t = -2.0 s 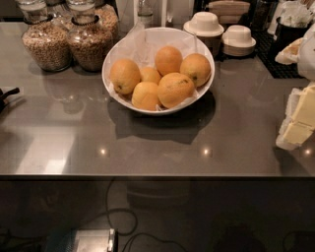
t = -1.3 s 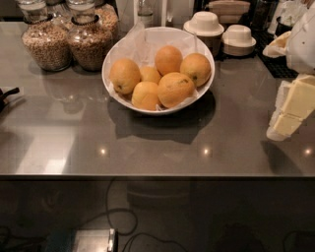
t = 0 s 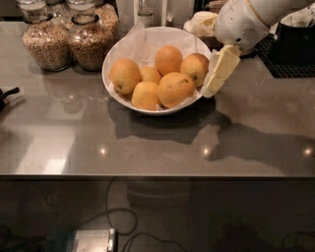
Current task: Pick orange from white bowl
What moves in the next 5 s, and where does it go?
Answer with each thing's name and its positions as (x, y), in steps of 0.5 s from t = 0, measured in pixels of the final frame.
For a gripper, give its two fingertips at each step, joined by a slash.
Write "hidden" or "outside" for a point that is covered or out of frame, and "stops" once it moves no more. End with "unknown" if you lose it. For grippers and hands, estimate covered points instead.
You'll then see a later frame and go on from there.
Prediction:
robot gripper: (191, 31)/(205, 94) (175, 38)/(193, 94) (177, 40)/(193, 94) (184, 42)/(200, 94) (184, 49)/(205, 94) (185, 39)/(203, 87) (184, 37)/(200, 86) (178, 43)/(197, 87) (181, 46)/(199, 86) (189, 47)/(202, 84) (196, 47)/(205, 83)

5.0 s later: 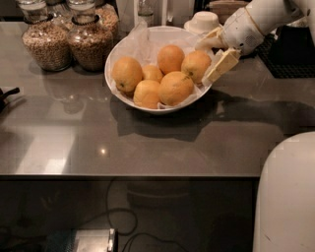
orange with greenish end: (196, 66) (197, 66) (197, 66) (197, 66) (193, 65) (190, 64) (189, 62) (193, 51) (199, 30) (186, 44) (168, 76)
robot gripper: (196, 47)/(205, 83) (197, 47)/(206, 82) (196, 47)/(206, 82) (192, 48)/(205, 84) (185, 49)/(200, 83) (180, 50)/(195, 81) (181, 51)/(193, 80) (184, 40)/(194, 71) (187, 17)/(197, 53) (173, 30)/(181, 69) (155, 61)/(164, 100)

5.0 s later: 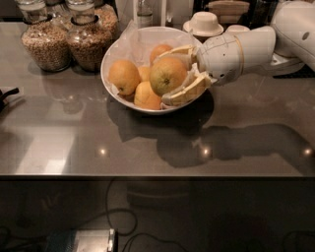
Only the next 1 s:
orange with greenish end: (168, 76) (162, 78) (145, 83)
robot gripper: (155, 61)/(164, 100) (149, 59)/(157, 103) (135, 55)/(140, 114)

